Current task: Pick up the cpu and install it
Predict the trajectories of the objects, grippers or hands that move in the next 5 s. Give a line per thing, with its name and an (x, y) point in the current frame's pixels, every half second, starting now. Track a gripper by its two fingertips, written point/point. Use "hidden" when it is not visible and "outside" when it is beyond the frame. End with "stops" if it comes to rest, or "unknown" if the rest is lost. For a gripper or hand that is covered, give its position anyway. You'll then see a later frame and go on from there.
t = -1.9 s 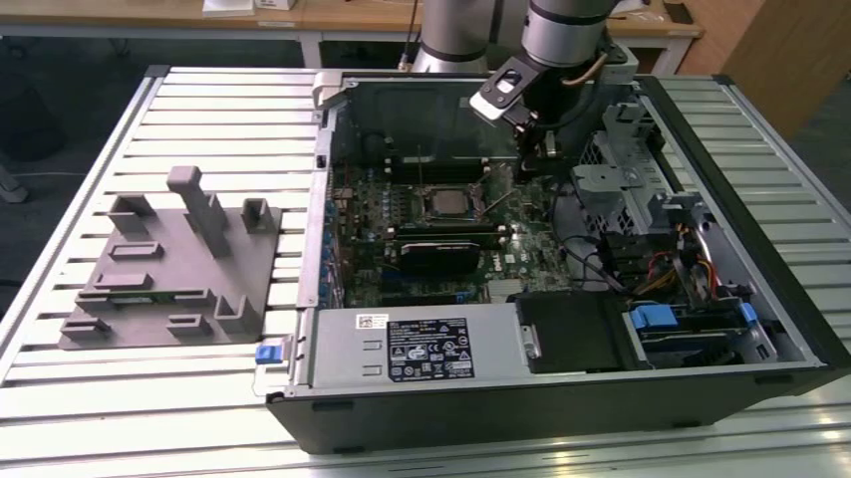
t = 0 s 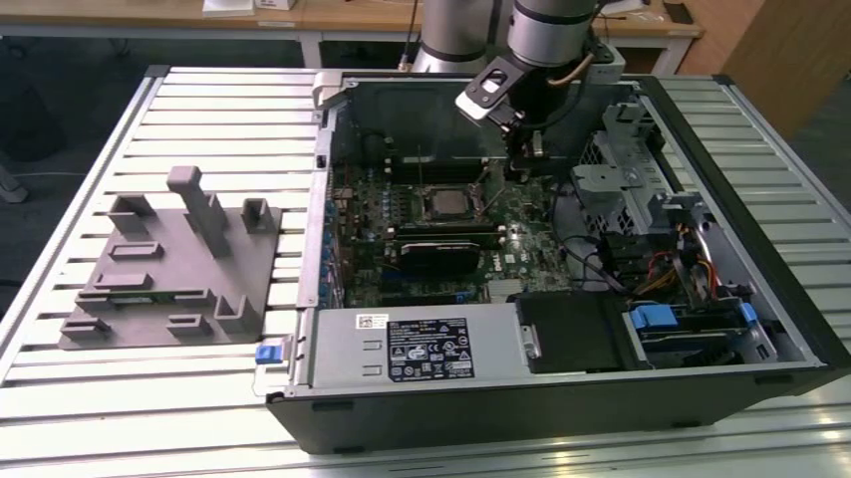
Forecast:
metal CPU socket lever: (492, 200) (489, 198) (486, 195) (483, 192) (481, 189) (479, 189) (478, 188) stops
gripper: (511, 185)/(511, 184) (507, 185)/(507, 185) (505, 185)/(505, 185) (504, 185)/(504, 185) (503, 185)/(503, 185) (501, 185)/(501, 185) (499, 185)/(499, 185) (496, 185)/(496, 185) (493, 185)/(493, 185) (490, 186)/(490, 185) (486, 186)/(486, 186)

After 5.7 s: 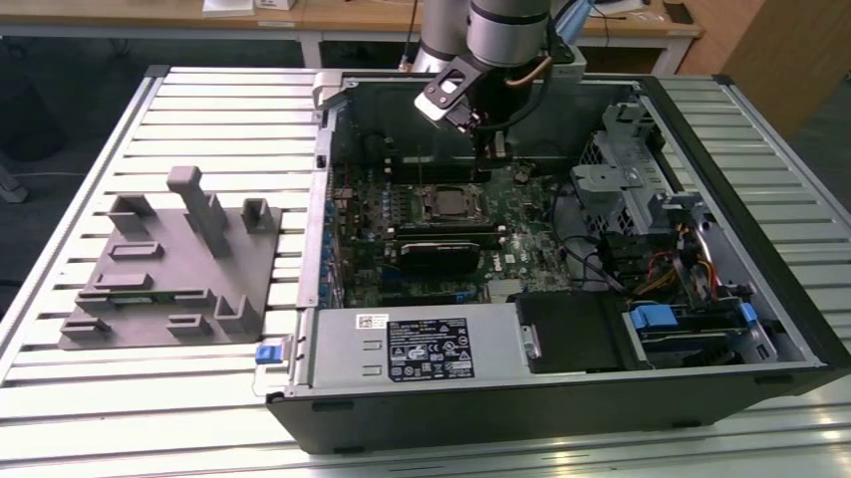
metal CPU socket lever: (471, 187) (471, 187) (470, 187) (469, 187) (469, 188) (468, 189) (466, 190) (464, 191) (462, 192) (458, 195) (456, 197)
gripper: (480, 186)/(480, 186) (480, 187)/(480, 186) (479, 187)/(479, 187) (477, 187)/(477, 187) (476, 188)/(476, 188) (473, 190)/(473, 190) (469, 192)/(469, 191) (466, 193)/(466, 193) (463, 196)/(463, 196) (457, 200)/(457, 199) (451, 201)/(451, 201)

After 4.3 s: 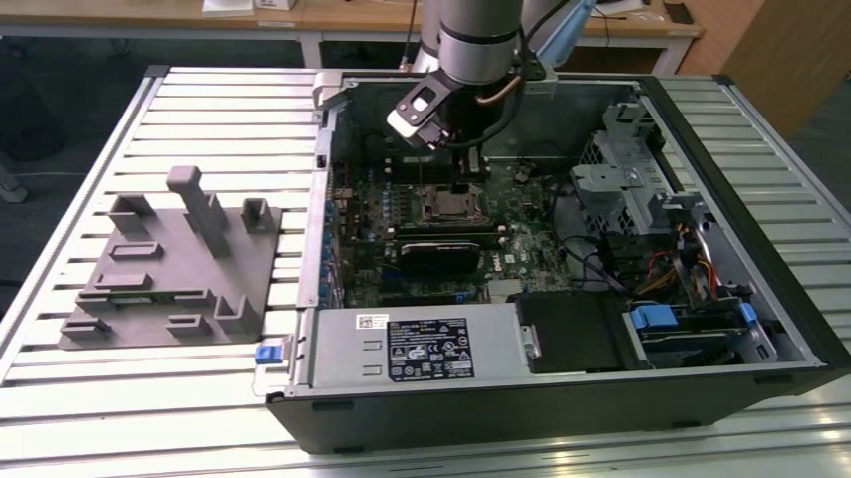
metal CPU socket lever: (460, 194) (456, 197) (455, 197) (455, 198) (454, 199) (454, 200) (453, 202) (451, 204) (450, 207) stops
gripper: (460, 198)/(460, 198) (452, 201)/(452, 201) (450, 202)/(450, 202) (450, 202)/(449, 202) (449, 203)/(449, 202) (447, 204)/(447, 203) (445, 205)/(445, 205) (442, 207)/(442, 207) stops

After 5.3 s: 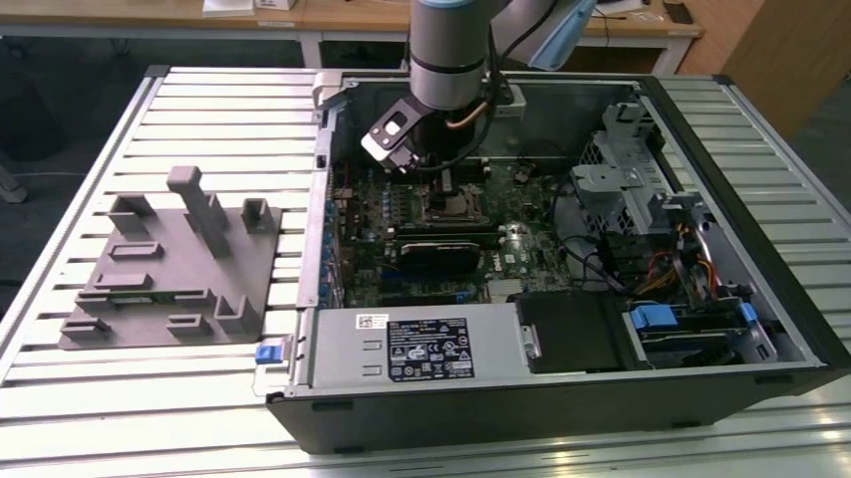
gripper: (438, 213)/(438, 213) (440, 214)/(440, 213) (446, 213)/(446, 213) (447, 211)/(447, 211) (447, 209)/(447, 208) (445, 209)/(445, 208) (445, 209)/(445, 208) (445, 209)/(445, 208) (449, 208)/(449, 208) stops

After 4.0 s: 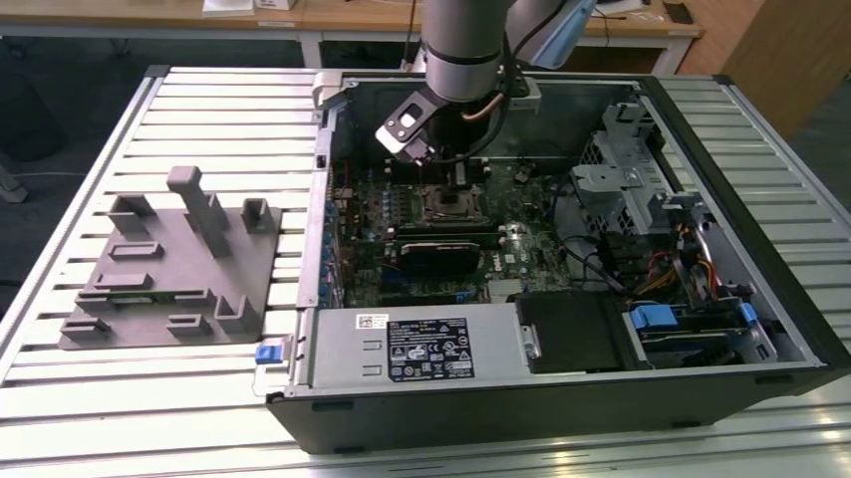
gripper: (449, 208)/(449, 208) (454, 208)/(454, 207) (454, 207)/(454, 207) (455, 205)/(455, 205) (455, 203)/(455, 203) (455, 202)/(455, 201) (455, 200)/(455, 200) (455, 199)/(455, 199) (455, 198)/(455, 198) (456, 195)/(456, 194) (457, 188)/(457, 188)

